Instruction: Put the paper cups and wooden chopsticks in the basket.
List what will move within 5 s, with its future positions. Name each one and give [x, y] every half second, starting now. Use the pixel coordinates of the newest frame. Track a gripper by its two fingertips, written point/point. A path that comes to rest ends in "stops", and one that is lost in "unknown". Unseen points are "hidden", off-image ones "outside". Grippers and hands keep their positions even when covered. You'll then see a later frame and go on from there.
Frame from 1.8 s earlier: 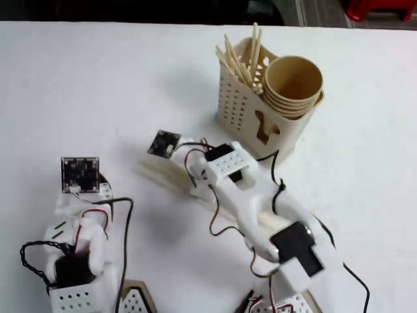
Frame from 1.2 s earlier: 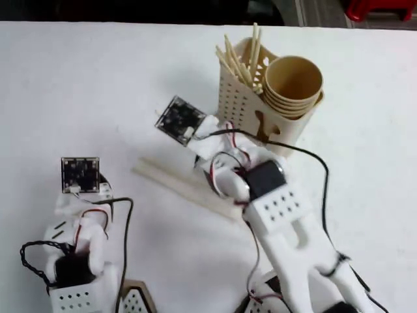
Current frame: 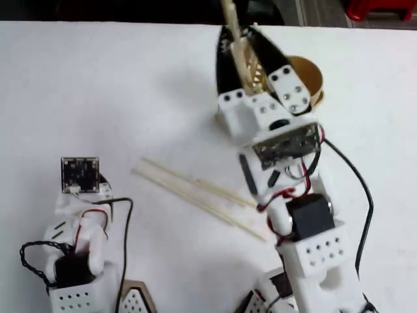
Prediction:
wooden chopstick: [238, 47] [246, 43] [246, 57] [245, 75] [245, 82] stops
wooden chopstick: [248, 202] [248, 202] [248, 202] [248, 202] [248, 202] [248, 202] [248, 202] [248, 197] [250, 183] [249, 189] [247, 193]
left gripper: [90, 171]/[96, 171] [90, 171]/[96, 171] [90, 171]/[97, 171] [90, 171]/[97, 171] [85, 164]/[92, 163] [127, 157]/[137, 164] [181, 168]/[185, 188] [207, 173]/[206, 196] [214, 175]/[214, 188] [213, 184]/[213, 191] [203, 189]/[202, 194]
right gripper: [225, 26]/[242, 27] [238, 13]/[251, 13] [246, 53]/[256, 52] [254, 106]/[261, 105] [261, 146]/[267, 145] [290, 149]/[295, 148] [319, 149]/[324, 149] [324, 149]/[330, 149] stops

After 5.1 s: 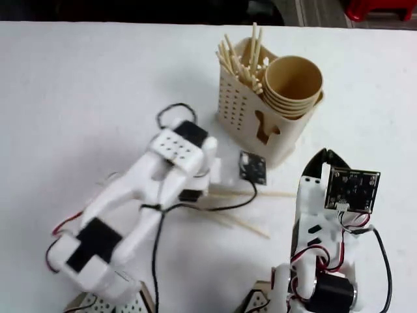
wooden chopstick: [194, 190] [191, 146] [189, 102] [192, 62] [222, 38] hidden hidden [252, 67] [253, 72] stops
wooden chopstick: [246, 194] [231, 139] [216, 84] [208, 35] [233, 10] hidden hidden [255, 61] [255, 64] stops
left gripper: [200, 189]/[199, 195] [197, 139]/[199, 145] [194, 89]/[199, 94] [198, 41]/[206, 46] [231, 0]/[242, 4] [246, 15]/[255, 19] [255, 33]/[265, 38] [241, 46]/[261, 53] [225, 76]/[241, 87] [206, 124]/[213, 140] [192, 166]/[197, 183]
right gripper: [324, 149]/[330, 149] [327, 149]/[333, 150] [331, 150]/[336, 151] stops

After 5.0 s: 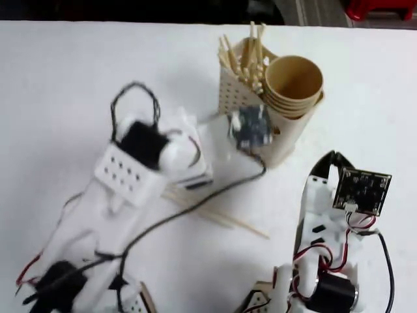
wooden chopstick: [181, 203] [181, 203] [185, 202] [186, 200] [186, 201] [186, 201] [186, 201] [186, 201] [186, 201] [184, 197] [179, 192]
wooden chopstick: [214, 211] [214, 211] [213, 203] [213, 199] stops
left gripper: [192, 166]/[197, 183] [202, 199]/[201, 222] [213, 196]/[212, 212] [216, 196]/[216, 206] [203, 179]/[205, 190] [210, 184]/[212, 198] [213, 186]/[214, 203] [216, 188]/[217, 209] [218, 194]/[219, 207] [215, 191]/[217, 197] [212, 167]/[214, 173]

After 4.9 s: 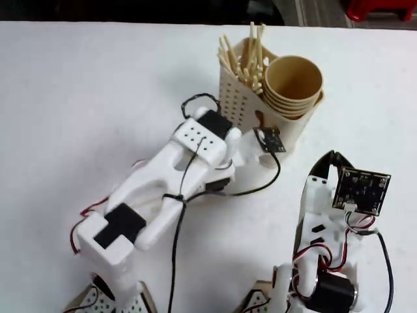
wooden chopstick: [179, 192] hidden hidden hidden hidden [253, 76] stops
left gripper: [211, 182]/[213, 188] [215, 110]/[219, 115] [238, 13]/[245, 18] [235, 34]/[245, 43] [231, 54]/[244, 68] [227, 85]/[241, 102] [220, 155]/[228, 172] [217, 188]/[224, 205] [219, 193]/[223, 202] [216, 187]/[218, 193] [212, 147]/[216, 153]

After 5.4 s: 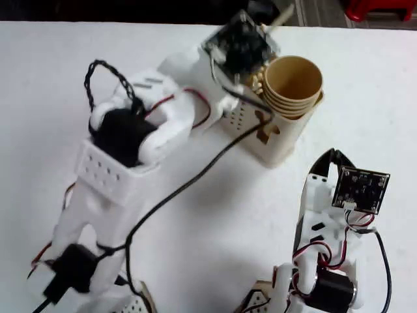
wooden chopstick: [244, 55] hidden hidden hidden hidden hidden hidden hidden [240, 76] stops
left gripper: [242, 50]/[248, 55] [253, 37]/[259, 41] [264, 23]/[271, 28] [261, 15]/[269, 19] [264, 49]/[272, 55] [236, 59]/[251, 69] [186, 81]/[198, 87] [136, 103]/[144, 106] [102, 125]/[112, 127] [126, 148]/[153, 156] [122, 173]/[147, 181]
right gripper: [332, 149]/[338, 150] [332, 149]/[338, 150] [332, 149]/[338, 150] [332, 149]/[338, 150] [332, 149]/[338, 150] [328, 149]/[333, 150] [304, 152]/[309, 153] [280, 155]/[285, 155] [256, 162]/[261, 161] [235, 184]/[241, 182] [235, 209]/[240, 207]

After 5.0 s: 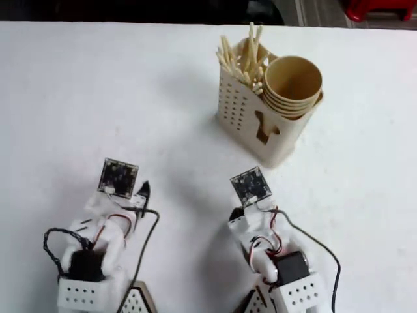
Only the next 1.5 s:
left gripper: [122, 173]/[147, 181] [120, 189]/[130, 192] [121, 196]/[127, 198] [121, 196]/[127, 198]

